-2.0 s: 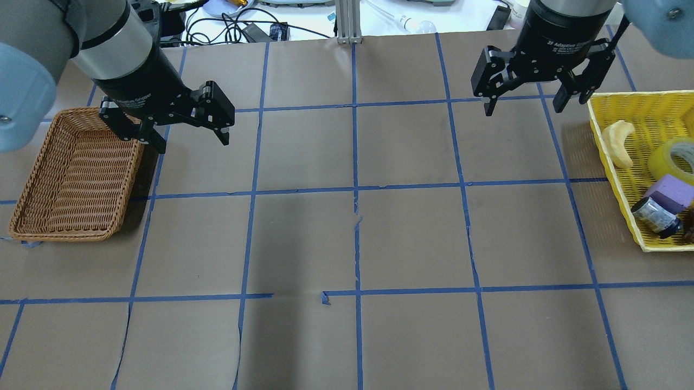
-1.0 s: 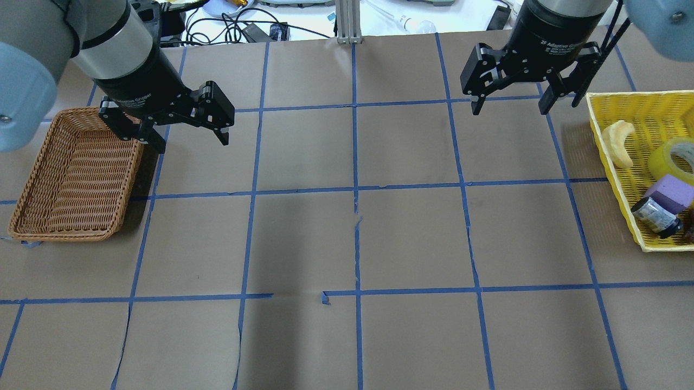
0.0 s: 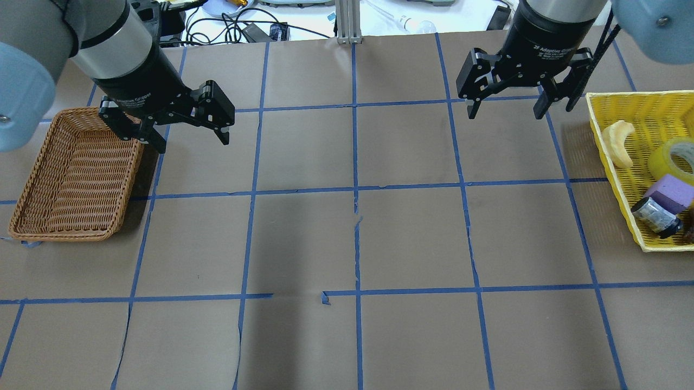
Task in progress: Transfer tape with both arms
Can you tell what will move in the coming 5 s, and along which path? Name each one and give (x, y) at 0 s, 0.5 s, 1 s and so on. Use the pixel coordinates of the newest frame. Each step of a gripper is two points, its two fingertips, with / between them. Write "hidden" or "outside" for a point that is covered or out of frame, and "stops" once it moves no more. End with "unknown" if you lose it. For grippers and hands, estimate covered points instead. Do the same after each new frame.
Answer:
yellow tape roll: (679, 161) (679, 161) (679, 161) (679, 161) (679, 161) (679, 161) (679, 161) (679, 161) (681, 158) (667, 140) (583, 120)
robot's right gripper: (472, 115)/(534, 115) (474, 121)/(534, 121) (477, 124)/(537, 125) (485, 123)/(545, 122) (600, 118)/(647, 107) (685, 124)/outside outside (693, 155)/outside outside outside (605, 106)/(614, 103)

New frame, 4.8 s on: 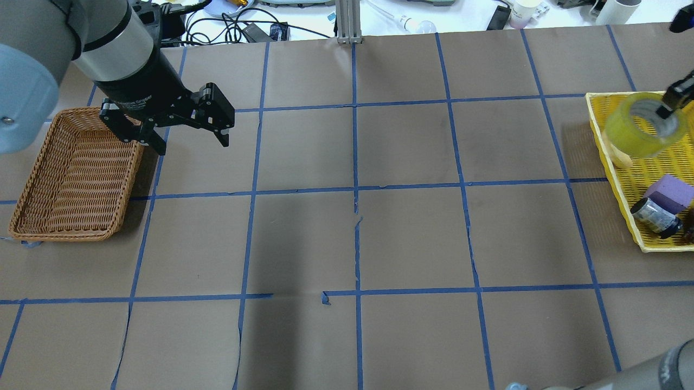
yellow tape roll: (645, 125) (481, 113) (387, 108) (358, 108) (353, 113) (351, 118) (349, 124) (349, 124) (350, 116) (267, 120) (160, 130)
robot's left gripper: (167, 150)/(224, 142) (167, 151)/(224, 142) (161, 149)/(218, 142) (156, 147)/(211, 139) (174, 133)/(223, 126) (213, 124)/(253, 105) (280, 138)/(304, 108) (325, 148)/(339, 120) (337, 143)/(344, 128) (293, 118)/(299, 112) (134, 133)/(143, 132)
robot's right gripper: (667, 113)/(676, 109) (497, 104)/(507, 102) (405, 104)/(414, 103) (376, 101)/(384, 101) (366, 116)/(374, 115) (360, 111)/(387, 108) (429, 110)/(473, 106) (485, 143)/(538, 137) (491, 149)/(546, 142) stops

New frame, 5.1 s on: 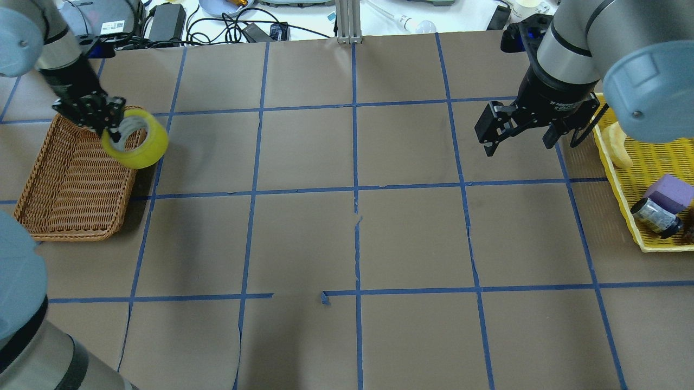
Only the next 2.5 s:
yellow tape roll: (136, 139) (84, 174) (88, 181) stops
robot's left gripper: (108, 139)/(117, 139) (58, 172)/(66, 173) (48, 165)/(70, 169) (73, 141)/(120, 139) (158, 135)/(216, 127) (201, 124)/(259, 122)

